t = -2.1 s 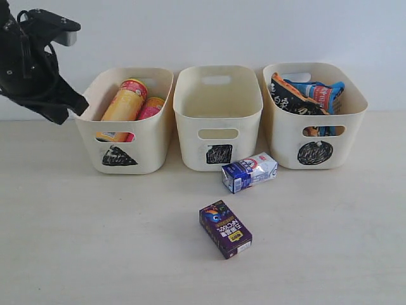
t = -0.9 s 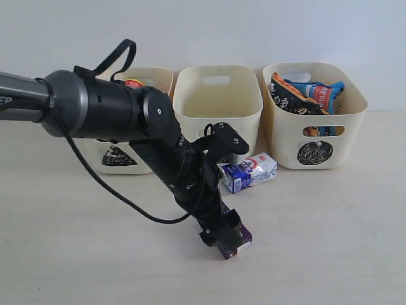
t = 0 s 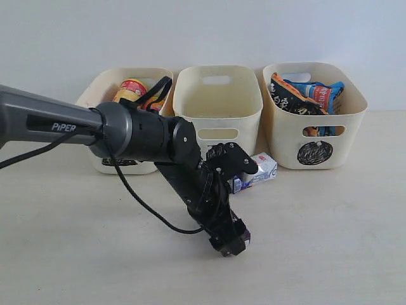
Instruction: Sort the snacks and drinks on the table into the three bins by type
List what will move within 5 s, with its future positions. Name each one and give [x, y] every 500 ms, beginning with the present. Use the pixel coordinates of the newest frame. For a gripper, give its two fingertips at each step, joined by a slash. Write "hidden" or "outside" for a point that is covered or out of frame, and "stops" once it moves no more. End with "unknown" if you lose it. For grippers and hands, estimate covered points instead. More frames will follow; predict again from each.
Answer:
purple juice carton: [225, 229] [229, 120] [223, 96] [207, 144] [207, 144] [207, 144] [207, 144] hidden hidden hidden hidden
blue and white milk carton: [249, 172] [249, 172] [249, 172] [249, 172] [249, 172] [249, 172] [249, 172] [249, 172] [249, 172] [251, 180] [252, 196]
robot's left gripper: [219, 216]/[241, 251] [229, 69]/[263, 104] [211, 74]/[250, 101] [206, 128]/[210, 131] [150, 234]/[151, 237] [144, 233]/[146, 236] [236, 170]/[266, 206] [226, 158]/[253, 189] [231, 167]/[252, 192] [224, 168]/[239, 187] [233, 220]/[244, 247]

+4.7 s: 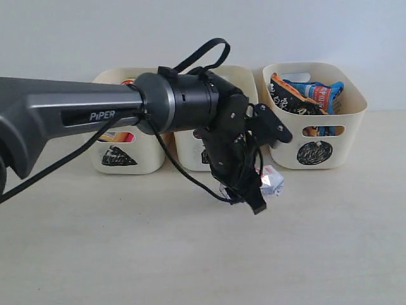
blue and white milk carton: [252, 184] [252, 201] [251, 218] [240, 177] [214, 49] [216, 102] [231, 121] stops
robot's left gripper: [235, 176]/[248, 199] [229, 217]/[244, 255] [242, 210]/[259, 246] [246, 206]/[257, 230] [209, 44]/[228, 61] [196, 60]/[230, 88] [168, 73]/[170, 75] [124, 151]/[126, 153] [103, 110]/[106, 111] outside outside

